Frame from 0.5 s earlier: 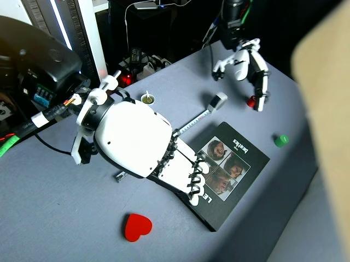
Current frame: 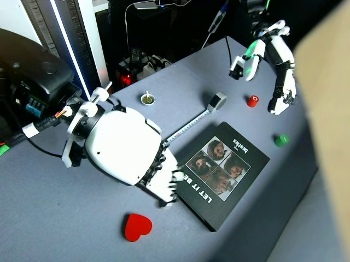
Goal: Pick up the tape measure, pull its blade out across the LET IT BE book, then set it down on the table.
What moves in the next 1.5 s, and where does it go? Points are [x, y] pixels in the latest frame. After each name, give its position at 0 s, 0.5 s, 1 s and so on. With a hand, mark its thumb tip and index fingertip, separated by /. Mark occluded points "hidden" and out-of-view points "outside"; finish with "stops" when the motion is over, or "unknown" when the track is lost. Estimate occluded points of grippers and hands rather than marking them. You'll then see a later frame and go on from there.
left robot hand: [159, 140]/[180, 177] [152, 151]/[162, 169] [156, 146]/[166, 162] [159, 141]/[170, 157]
right robot hand: [248, 80]/[274, 113] [270, 91]/[289, 90] [223, 100]/[240, 99] [209, 109]/[226, 106]

